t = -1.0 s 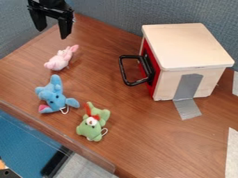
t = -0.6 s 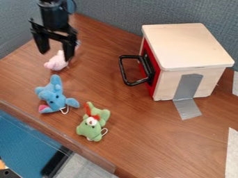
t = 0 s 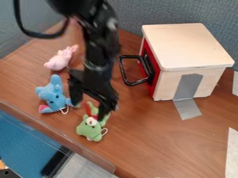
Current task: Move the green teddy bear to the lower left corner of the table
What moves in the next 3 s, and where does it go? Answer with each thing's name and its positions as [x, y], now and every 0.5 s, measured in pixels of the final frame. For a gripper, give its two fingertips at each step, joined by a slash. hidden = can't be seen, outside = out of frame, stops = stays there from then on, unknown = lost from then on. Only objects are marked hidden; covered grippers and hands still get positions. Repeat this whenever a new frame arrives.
green teddy bear: [93, 122] [91, 120] [84, 113] [52, 57] [14, 44] [11, 57] [10, 65]
black robot gripper: [75, 105]/[100, 120] [77, 122]/[100, 139] [71, 120]/[88, 131] [39, 70]/[57, 75] [3, 55]/[21, 58] [1, 66]/[18, 70] [0, 72]/[16, 78]

